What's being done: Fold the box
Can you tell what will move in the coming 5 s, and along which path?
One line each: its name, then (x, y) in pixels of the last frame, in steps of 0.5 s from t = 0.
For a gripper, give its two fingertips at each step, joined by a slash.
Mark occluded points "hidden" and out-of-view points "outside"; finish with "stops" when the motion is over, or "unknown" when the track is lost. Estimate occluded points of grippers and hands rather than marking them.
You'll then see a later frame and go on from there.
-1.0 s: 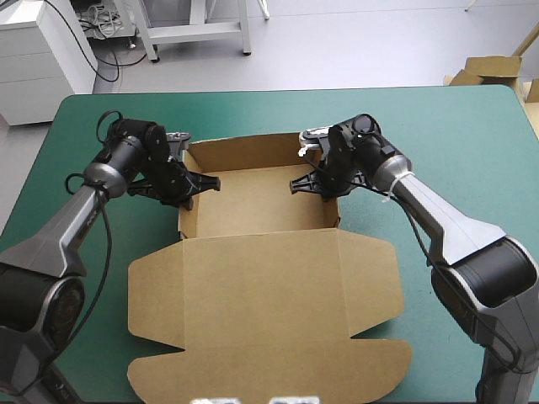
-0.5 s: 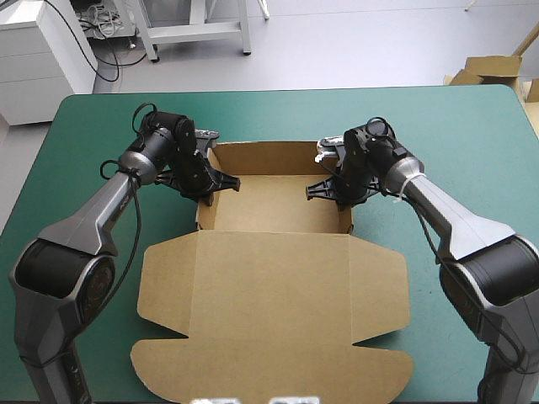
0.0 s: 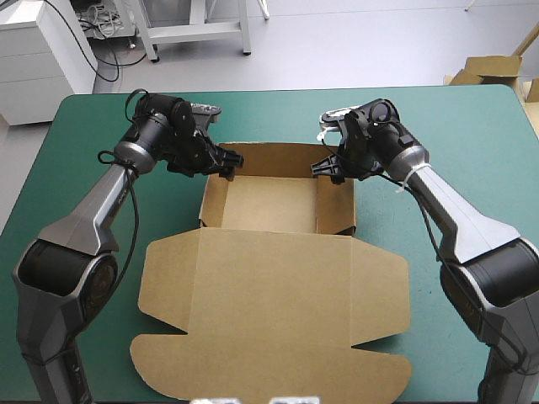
brown cardboard box: (273, 281) (273, 281) (273, 281) (273, 281) (273, 281) (295, 274) (373, 250) (435, 240) (446, 241) stops
left gripper: (190, 177)/(229, 179) (195, 138)/(229, 130) (153, 196)/(191, 182) (147, 283)/(167, 271) (141, 350)/(148, 339) (136, 370)/(143, 357) stops
right gripper: (337, 183)/(365, 178) (345, 172)/(375, 169) (340, 171)/(370, 168) (339, 187)/(368, 185) (340, 202)/(360, 200) (361, 198)/(367, 197) (443, 182)/(449, 181) (521, 186)/(527, 187) (537, 174)/(537, 176) (509, 215)/(509, 214) (462, 291)/(464, 284)

